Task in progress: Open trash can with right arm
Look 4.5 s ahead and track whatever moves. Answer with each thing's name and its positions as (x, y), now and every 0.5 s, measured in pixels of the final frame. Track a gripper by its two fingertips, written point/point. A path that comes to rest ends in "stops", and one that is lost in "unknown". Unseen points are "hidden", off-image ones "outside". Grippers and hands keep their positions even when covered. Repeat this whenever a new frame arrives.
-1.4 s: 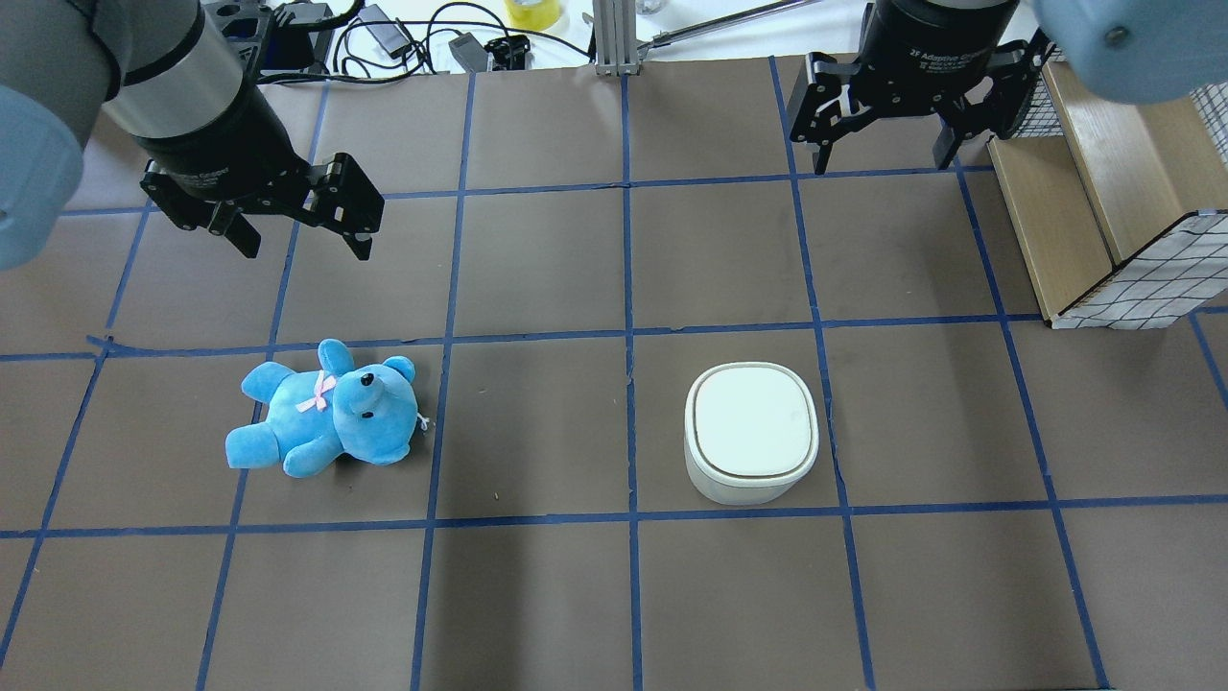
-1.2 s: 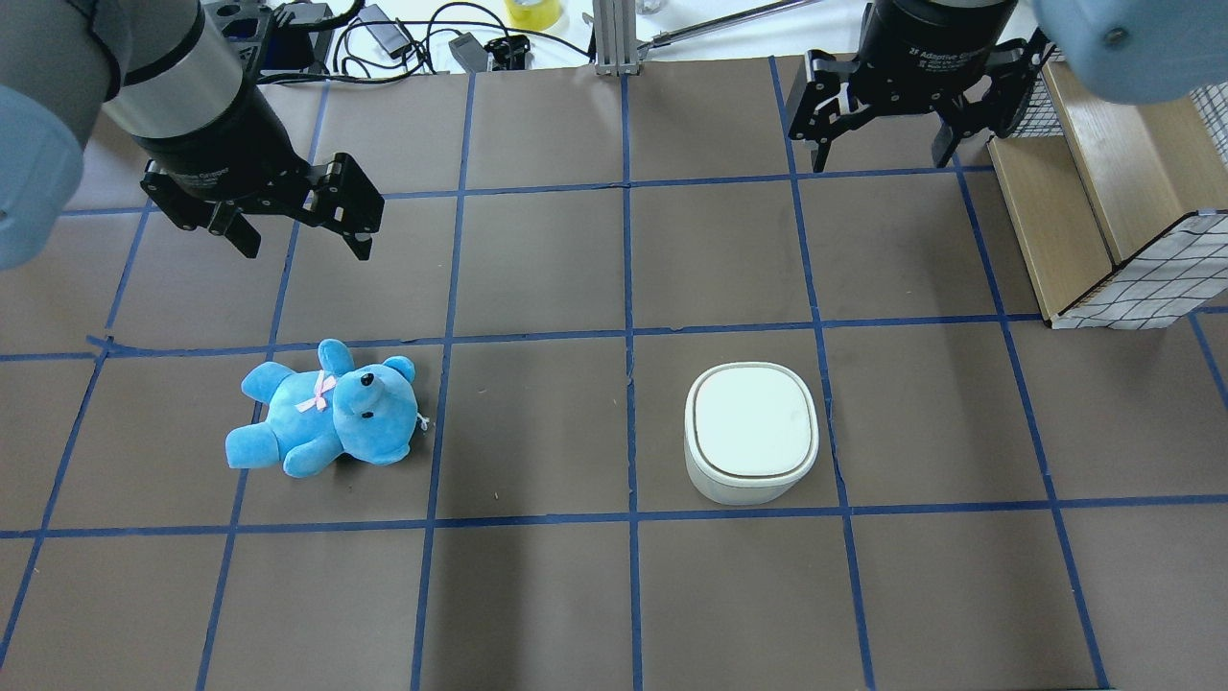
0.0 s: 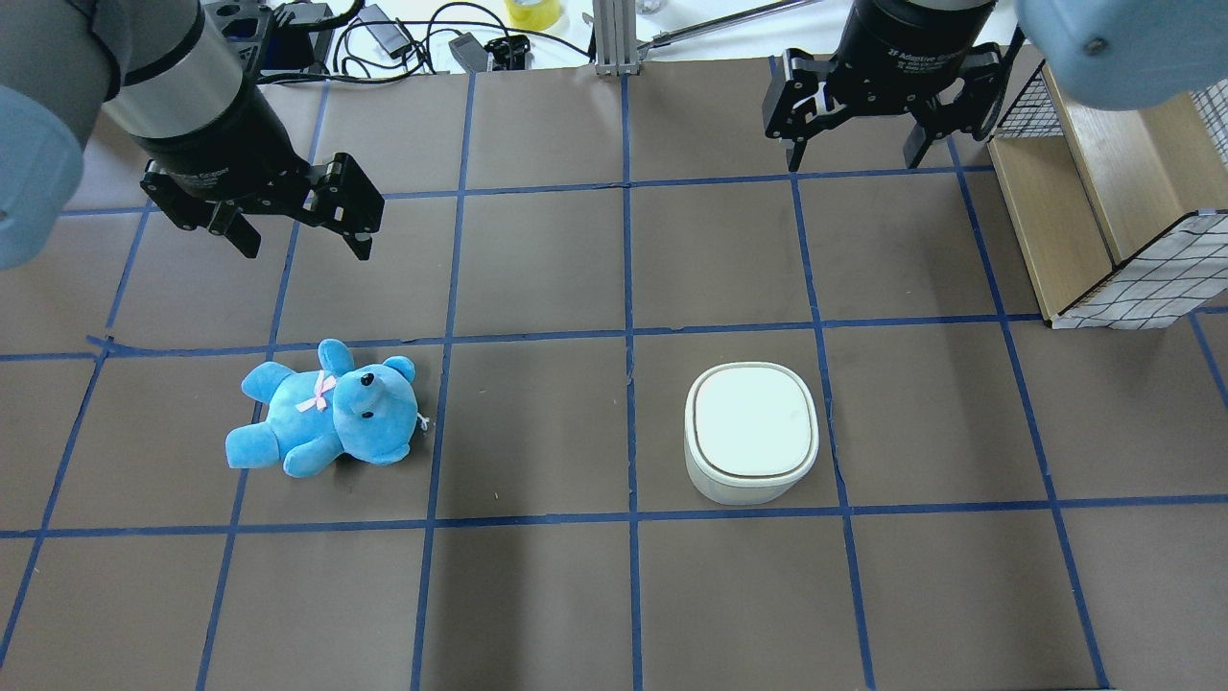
robot's right gripper: (796, 163)/(905, 161) (794, 160)/(903, 162) (803, 181)/(868, 185) (802, 261)/(802, 261) (789, 373)/(789, 373) (785, 417)/(785, 417) (783, 408)/(783, 408) (753, 291)/(813, 294) (732, 228)/(837, 235) (746, 206)/(854, 208)

